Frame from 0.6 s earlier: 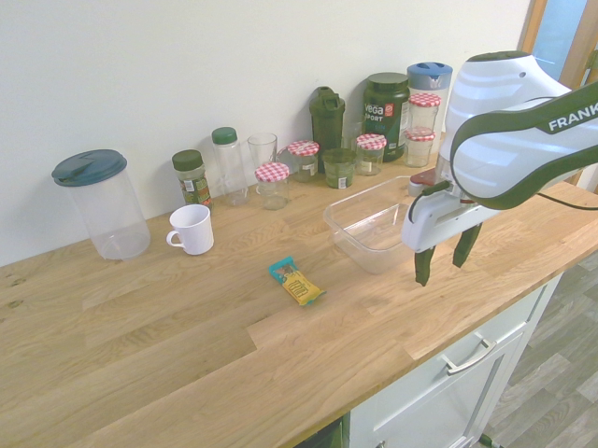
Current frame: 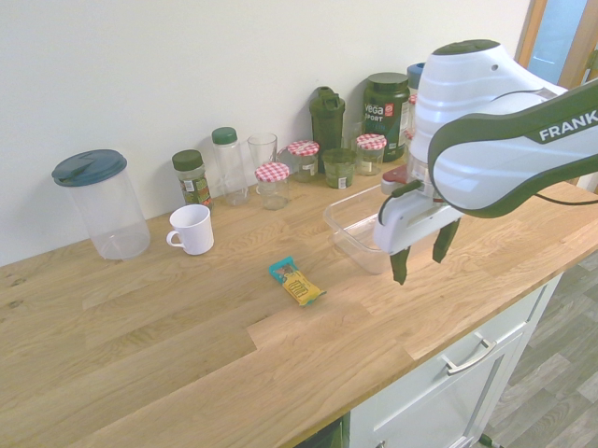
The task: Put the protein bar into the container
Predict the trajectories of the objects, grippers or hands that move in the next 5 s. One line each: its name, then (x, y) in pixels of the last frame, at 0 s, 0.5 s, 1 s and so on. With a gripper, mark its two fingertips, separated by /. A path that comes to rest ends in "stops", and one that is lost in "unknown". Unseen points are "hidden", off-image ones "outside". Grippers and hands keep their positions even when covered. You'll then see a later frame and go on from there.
yellow and teal protein bar: (297, 282) (297, 282) (297, 282) (297, 282) (297, 282) (297, 282) (292, 282) (296, 270) (352, 192) (387, 198) (380, 218)
Franka robot gripper: (400, 283)/(437, 261) (354, 285)/(392, 264) (307, 288)/(348, 266) (278, 292)/(318, 271) (280, 301)/(320, 279) (283, 299)/(315, 282) (287, 293)/(305, 282) (292, 280)/(308, 270) (348, 199)/(365, 191) (383, 204)/(400, 196) (376, 224)/(391, 217)

